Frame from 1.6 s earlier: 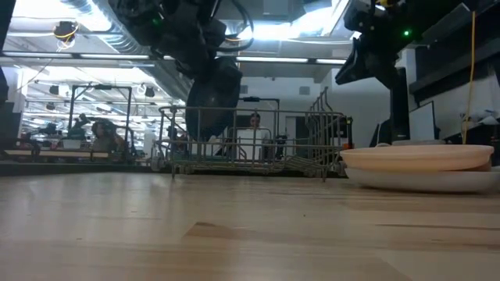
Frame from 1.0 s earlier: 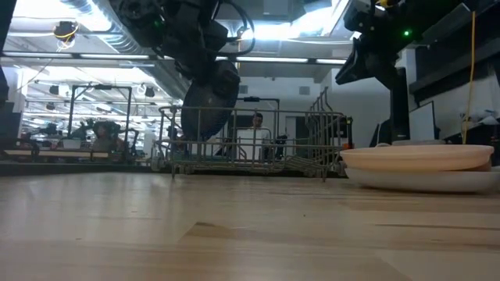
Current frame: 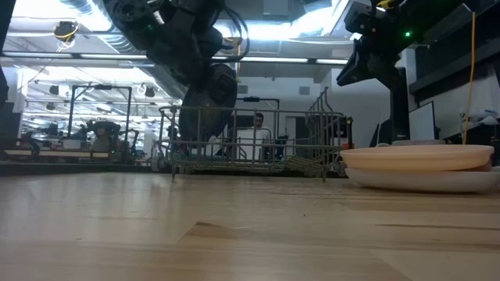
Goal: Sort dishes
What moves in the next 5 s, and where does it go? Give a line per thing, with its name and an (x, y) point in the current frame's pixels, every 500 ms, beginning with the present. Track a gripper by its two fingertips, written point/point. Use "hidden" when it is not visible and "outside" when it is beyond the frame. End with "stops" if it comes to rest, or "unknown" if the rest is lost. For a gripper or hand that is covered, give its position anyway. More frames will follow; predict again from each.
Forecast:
dark blue plate: (207, 107) (211, 113) (214, 120) (219, 120) (222, 120) (225, 118) (225, 118) (225, 118) (225, 117) stops
gray wire dish rack: (252, 140) (258, 140) (265, 140) (272, 139) stops
peach plate: (417, 158) (434, 158) (450, 159) (462, 159) (470, 159) (476, 159) stops
brown plate: (423, 165) (438, 165) (452, 165) (463, 165) (470, 165) (475, 165) stops
white plate: (425, 179) (440, 180) (454, 181) (466, 182) (474, 182) (479, 182) (480, 183) stops
robot's left gripper: (200, 82)/(200, 82) (200, 85)/(200, 85) (203, 101)/(204, 101) (208, 103)/(211, 103) (209, 102)/(212, 103) (212, 100)/(215, 101) (212, 100)/(215, 101) (212, 99)/(215, 99) (213, 96)/(216, 96) (215, 93)/(218, 93) (220, 85)/(224, 85)
robot's right gripper: (338, 85)/(337, 82) (337, 85)/(337, 82) (334, 92)/(333, 90) (327, 118)/(326, 115) (302, 101)/(302, 98) (291, 97)/(291, 95) (311, 58)/(309, 58) (311, 106)/(309, 104) (302, 125)/(301, 122) (293, 118)/(293, 117) (295, 117)/(295, 117)

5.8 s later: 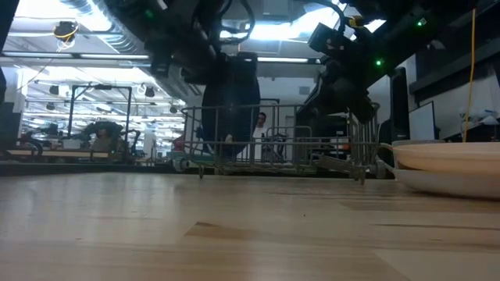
dark blue plate: (230, 109) (249, 94) (245, 90) (234, 88) (226, 88) (224, 92) (222, 94) (219, 84) (223, 91) (223, 98) (223, 106)
gray wire dish rack: (280, 140) (277, 140) (276, 140) (275, 140) (274, 140) (274, 140) (274, 138) (275, 129) (272, 136) stops
robot's left gripper: (219, 77)/(220, 78) (230, 63)/(230, 63) (228, 59)/(228, 59) (219, 49)/(219, 49) (215, 59)/(215, 59) (213, 61)/(213, 61) (211, 64)/(211, 64) (206, 51)/(206, 51) (211, 55)/(211, 55) (213, 66)/(213, 66) (216, 75)/(216, 75)
robot's right gripper: (294, 118)/(294, 117) (294, 117)/(294, 116) (294, 117)/(294, 116) (294, 116)/(294, 116) (294, 116)/(294, 116) (294, 116)/(294, 116) (294, 115)/(294, 114) (298, 96)/(298, 95) (293, 114)/(293, 114) stops

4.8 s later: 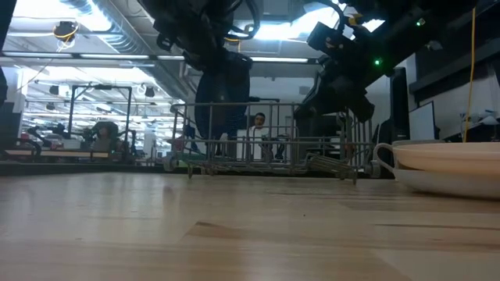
dark blue plate: (223, 101) (225, 113) (229, 119) stops
robot's left gripper: (214, 69)/(214, 69) (220, 83)/(220, 83) (226, 91)/(230, 93) (224, 101)/(231, 103) (220, 103)/(236, 105) (223, 95)/(239, 99) (220, 48)/(235, 48) (219, 38)/(232, 38) (219, 38)/(233, 38) (242, 51)/(250, 47) (244, 50)/(252, 44)
robot's right gripper: (293, 116)/(293, 116) (293, 116)/(293, 116) (293, 116)/(293, 116) (293, 116)/(293, 116) (293, 116)/(293, 116) (294, 117)/(294, 116) (294, 118)/(294, 117) (293, 110)/(292, 104) (301, 58)/(297, 59) outside (471, 23)/(449, 54)

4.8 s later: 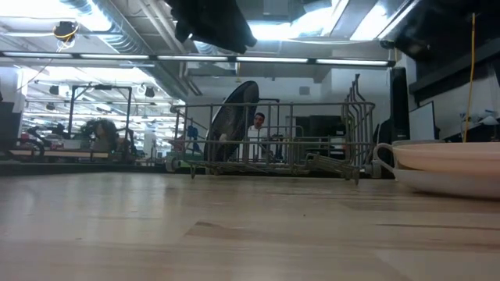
peach plate: (480, 159) (480, 159) (480, 159) (472, 159) (466, 159) (466, 159) (466, 159) (468, 159) (469, 160) (471, 160) (487, 162)
brown plate: (478, 165) (478, 165) (478, 165) (473, 165) (470, 165) (470, 165) (470, 165) hidden hidden hidden (464, 162)
robot's left gripper: (245, 50)/(252, 44) (244, 52)/(251, 46) (246, 65)/(253, 60) (246, 65)/(253, 59) (259, 52)/(265, 44) (341, 60)/(349, 59) (359, 90)/(368, 94) stops
robot's right gripper: (447, 2)/(421, 33) outside/(498, 123) (498, 145)/(485, 157) (483, 157)/(472, 163) (478, 130)/(462, 142) outside (473, 39)/(464, 42) outside outside outside outside

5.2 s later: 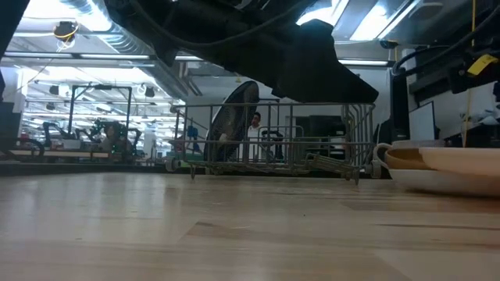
peach plate: (497, 163) (464, 164) (433, 143) (371, 107) (336, 62) (319, 45) (308, 43) (298, 41) (288, 45) (279, 34) (275, 35)
robot's left gripper: (361, 91)/(371, 94) (364, 91)/(380, 80) (354, 35)/(370, 17) outside (240, 11)/outside outside outside outside outside (242, 6)/outside (244, 12)/(246, 11)
robot's right gripper: outside (456, 142)/(456, 142) (416, 122)/(415, 122) (373, 86)/(373, 86) (347, 36)/(347, 35) (342, 20)/(342, 20) (330, 25)/(330, 25) (330, 26)/(330, 26) (322, 32)/(322, 32) (320, 23)/(320, 23) (318, 23)/(319, 23)

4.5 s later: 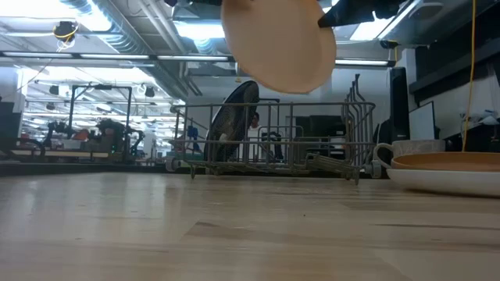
peach plate: (279, 34) (275, 35) (269, 38) (257, 44) (244, 45) (241, 39) (238, 34) (236, 29) (239, 32) (248, 46) (249, 50)
robot's left gripper: (242, 6)/outside (244, 12)/(246, 11) (239, 14)/(241, 13) (228, 13)/(230, 14) (225, 8)/(227, 9) outside outside outside outside (240, 6)/(241, 8) (237, 19)/(238, 21)
robot's right gripper: (320, 23)/(320, 23) (318, 23)/(319, 23) (314, 21)/(315, 22) outside/(309, 7) outside outside/(280, 5) outside/(279, 13) outside/(280, 15) outside/(283, 15) (283, 8)/(288, 28) (282, 13)/(288, 33)

